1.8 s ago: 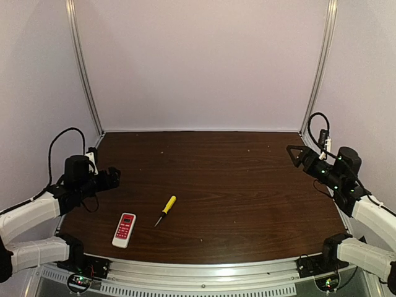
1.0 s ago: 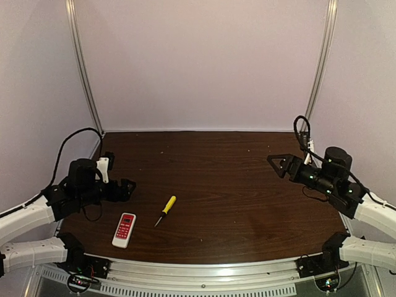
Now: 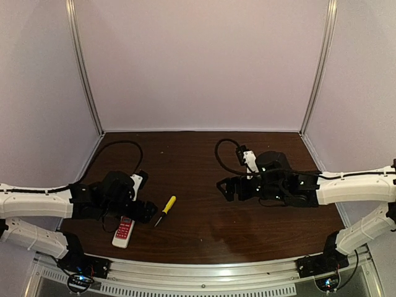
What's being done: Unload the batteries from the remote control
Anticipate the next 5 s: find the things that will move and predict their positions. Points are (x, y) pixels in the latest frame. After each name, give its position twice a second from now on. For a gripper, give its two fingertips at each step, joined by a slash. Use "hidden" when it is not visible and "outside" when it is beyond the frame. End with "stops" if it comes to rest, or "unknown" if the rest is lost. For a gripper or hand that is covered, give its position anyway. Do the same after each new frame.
white and red remote control: (124, 230) (124, 230) (124, 230) (124, 230) (125, 230) (127, 230) (127, 233) (126, 233) (133, 221) (142, 208) (162, 192)
left gripper: (157, 209)/(152, 204) (156, 223)/(160, 212) (131, 233)/(136, 218) (128, 238)/(131, 220) (131, 239)/(125, 222) (134, 236)/(122, 227) (134, 236)/(120, 231) (133, 236)/(119, 231) (141, 222)/(126, 217) (152, 208)/(136, 203) (171, 193)/(156, 187)
right gripper: (217, 185)/(219, 183) (216, 192)/(219, 188) (221, 197)/(223, 193) (223, 199)/(225, 195) (225, 200)/(227, 196) (226, 200)/(228, 197) (226, 200)/(228, 197) (226, 200)/(228, 197) (228, 197)/(230, 194) (230, 195)/(233, 192) (229, 198)/(235, 194)

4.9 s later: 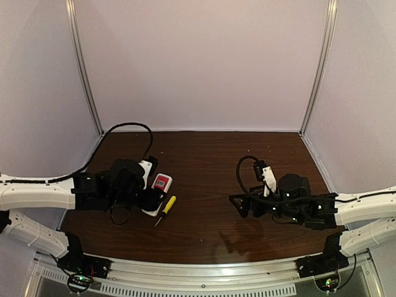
white and red remote control: (157, 195) (182, 182) (201, 172) (210, 165) (212, 163) (210, 163) (206, 169) (211, 173) (224, 173) (224, 182) (221, 190)
left gripper: (166, 195)/(152, 190) (190, 184)/(176, 176) (207, 174)/(196, 164) (214, 168)/(206, 157) (214, 167)/(208, 155) (212, 168)/(207, 155) (208, 175)/(203, 160) (193, 175)/(186, 160) (184, 173)/(173, 161) (194, 174)/(183, 163) (205, 176)/(196, 166)
right gripper: (229, 198)/(234, 195) (230, 198)/(239, 189) (226, 196)/(236, 183) (215, 193)/(222, 177) (205, 190)/(212, 173) (198, 189)/(207, 174) (194, 194)/(205, 179) (203, 197)/(216, 181) (218, 195)/(232, 180) (221, 201)/(236, 186) (221, 205)/(236, 191)

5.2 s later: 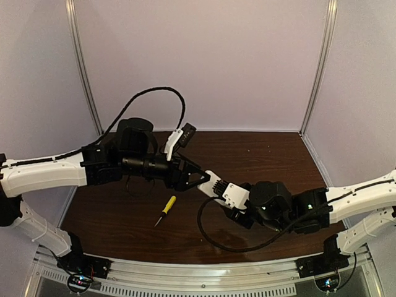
white and red remote control: (220, 191) (218, 192) (219, 191) (219, 191) (218, 192) (218, 192) (201, 186) (187, 176) (182, 174) (179, 177) (181, 180)
white battery cover: hidden hidden hidden hidden hidden hidden hidden (194, 172) (194, 173) (193, 176) (196, 180)
left gripper: (210, 178)/(200, 168) (213, 185)/(207, 175) (212, 188)/(208, 180) (211, 191)/(210, 184) (210, 191)/(211, 185) (209, 192)/(211, 186) (199, 189)/(197, 184) (186, 177)/(183, 177) (181, 174)/(178, 177) (177, 177)/(175, 180) (179, 181)/(177, 184)
right gripper: (220, 206)/(236, 192) (220, 207)/(234, 190) (221, 208)/(234, 188) (223, 210)/(234, 187) (221, 211)/(232, 188) (220, 212)/(231, 189) (213, 212)/(232, 184) (216, 201)/(236, 187) (224, 194)/(239, 188) (230, 194)/(238, 190) (232, 198)/(235, 195)

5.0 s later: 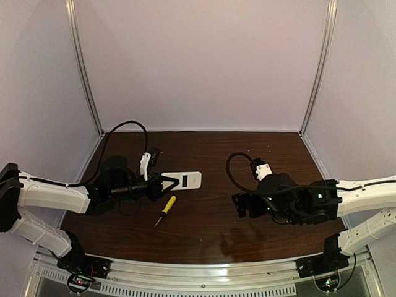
white and red remote control: (181, 181) (185, 186) (187, 190) (184, 189) (185, 193) stops
white battery cover: (196, 180) (201, 186) (204, 192) (202, 190) (203, 195) stops
left gripper: (179, 181)/(178, 184) (182, 186)/(181, 188) (183, 190)/(181, 192) (180, 189)/(178, 191) (180, 193)/(179, 195) stops
right gripper: (232, 198)/(235, 195) (234, 195)/(236, 193) (225, 192)/(227, 194) (208, 197)/(210, 199) (198, 196)/(201, 200) (195, 196)/(198, 199) stops

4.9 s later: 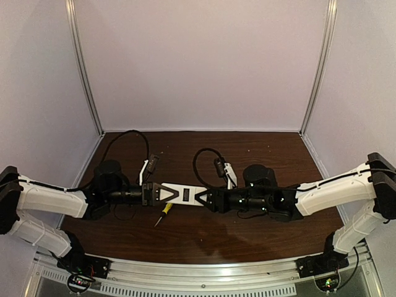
right gripper: (194, 196)/(196, 199) (192, 196)/(194, 199) (192, 195)/(194, 198) (194, 196)/(196, 199) (195, 197)/(197, 200) (199, 200)/(201, 202) (202, 201)/(203, 203) stops

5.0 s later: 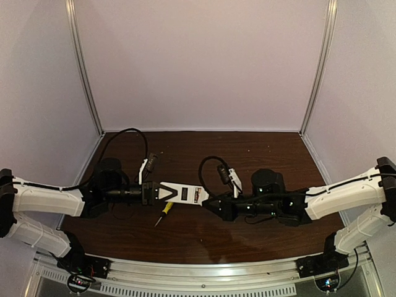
white and red remote control: (182, 194) (180, 192) (176, 188) (174, 186) (174, 186) (173, 187) (173, 187) (173, 187) (180, 192) (189, 199) (200, 210)
white battery cover: (204, 196) (216, 187) (239, 184) hidden hidden hidden hidden hidden (261, 213) stops
left gripper: (178, 192)/(176, 194) (177, 191)/(175, 193) (173, 188)/(171, 189) (171, 186)/(170, 188) (171, 186)/(170, 187) (171, 187)/(170, 189) (171, 187)/(170, 189) (171, 187)/(170, 189) (177, 192)/(176, 194) (187, 199)/(185, 201) (197, 209)/(196, 211)
right gripper: (202, 202)/(202, 204) (213, 194)/(215, 195) (235, 191)/(237, 192) (250, 200)/(251, 200) (255, 210)/(257, 208) (257, 216)/(260, 214) (256, 218)/(262, 213) (251, 210)/(258, 205) (247, 202)/(253, 198) (246, 195)/(251, 191) (243, 192)/(248, 189)

